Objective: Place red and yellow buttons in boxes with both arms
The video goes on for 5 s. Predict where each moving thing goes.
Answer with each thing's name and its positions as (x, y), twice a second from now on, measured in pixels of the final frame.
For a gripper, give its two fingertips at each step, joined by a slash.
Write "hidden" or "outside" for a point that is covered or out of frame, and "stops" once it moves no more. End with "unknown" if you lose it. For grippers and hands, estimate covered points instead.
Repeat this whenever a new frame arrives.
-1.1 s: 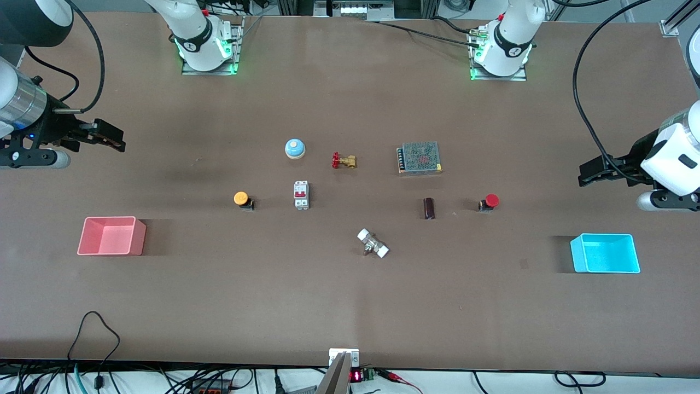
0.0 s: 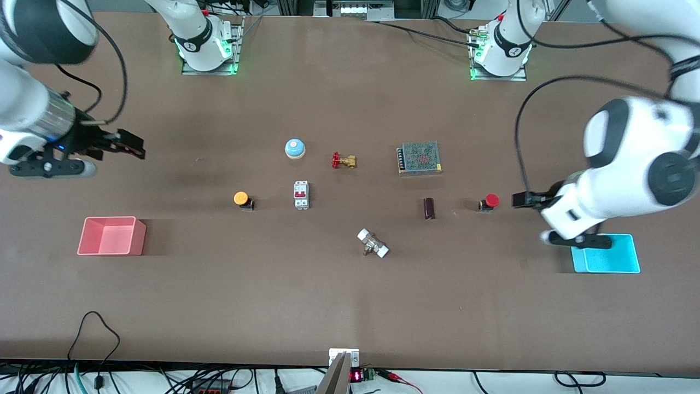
yellow push button: (244, 200) (244, 200) (244, 200) (244, 200) (244, 200) (244, 200) (244, 200) (244, 200) (207, 204) (99, 207) (96, 216)
red push button: (488, 202) (488, 202) (488, 202) (488, 202) (488, 202) (488, 202) (490, 204) (493, 207) (549, 214) (595, 228) (601, 236)
robot's left gripper: (517, 203)/(553, 206) (489, 207)/(519, 209) (485, 200)/(514, 202) (480, 199)/(508, 200) (470, 199)/(498, 200) (469, 199)/(495, 201) (476, 201)/(490, 202) (484, 205)/(496, 206) (540, 211)/(553, 209) (587, 226)/(601, 224) (597, 238)/(612, 237)
robot's right gripper: (101, 156)/(140, 155) (140, 173)/(175, 174) (198, 183)/(230, 184) (215, 198)/(245, 199) (221, 202)/(250, 202) (224, 201)/(252, 201) (231, 200)/(254, 200) (237, 201)/(249, 201) (203, 208)/(216, 206) (85, 210)/(100, 206) (94, 230)/(107, 227)

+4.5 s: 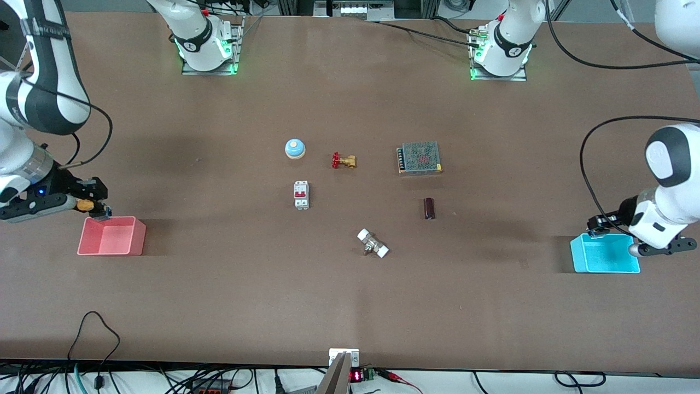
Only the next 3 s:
yellow push button: (91, 207) (97, 216) (102, 226) (108, 235) stops
red push button: (598, 229) (601, 237) (603, 245) (606, 253) (606, 255) stops
robot's left gripper: (589, 227)/(603, 225) (598, 239)/(612, 238) (601, 246)/(615, 246) (596, 251)/(610, 252) (593, 253)/(621, 256) (607, 246)/(642, 252) (562, 195)/(603, 202)
robot's right gripper: (87, 210)/(101, 207) (93, 231)/(107, 228) (94, 236)/(107, 234) (103, 236)/(115, 235) (101, 238)/(119, 235) (82, 238)/(114, 233) (52, 179)/(96, 174)

